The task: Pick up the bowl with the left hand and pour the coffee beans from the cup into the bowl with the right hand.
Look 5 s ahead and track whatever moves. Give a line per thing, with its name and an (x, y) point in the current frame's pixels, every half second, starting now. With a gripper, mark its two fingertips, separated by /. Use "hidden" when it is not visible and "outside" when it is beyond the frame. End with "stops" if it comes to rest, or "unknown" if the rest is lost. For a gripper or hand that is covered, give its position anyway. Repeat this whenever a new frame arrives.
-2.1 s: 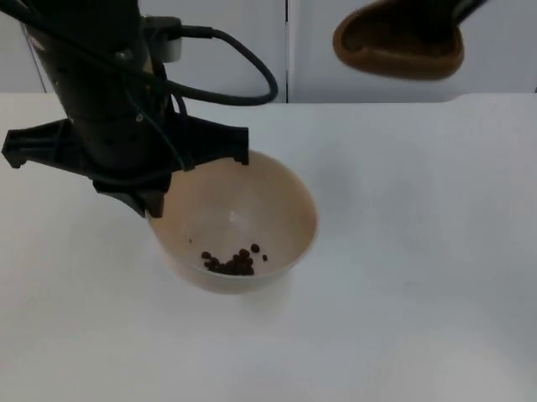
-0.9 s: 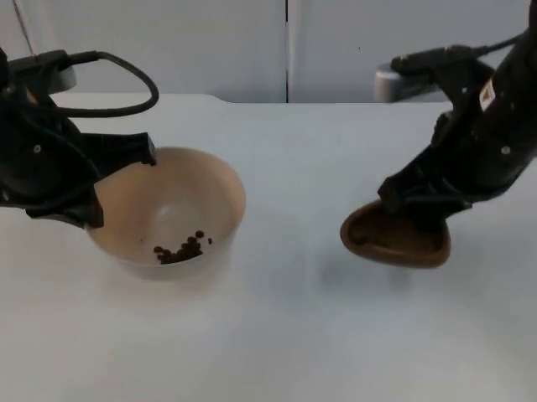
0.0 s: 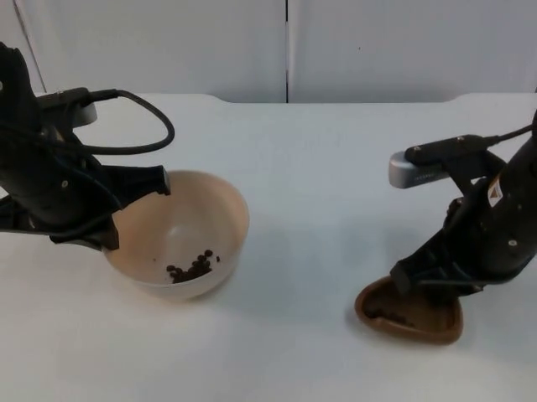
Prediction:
brown wooden cup: (411, 309) (409, 310) (407, 307) (408, 310) (414, 320) (413, 324) stops
robot's left gripper: (110, 242)/(111, 242) (110, 243)/(111, 242) (110, 242)/(111, 242) (110, 242)/(111, 242) (102, 245)/(119, 240) (90, 247)/(130, 237) (60, 167)/(105, 154) outside outside outside outside
robot's right gripper: (430, 293)/(441, 289) (428, 294)/(439, 291) (427, 292)/(438, 288) (429, 295)/(440, 292) (435, 304)/(445, 300) (419, 320)/(460, 306) (428, 176)/(479, 163) outside outside outside outside

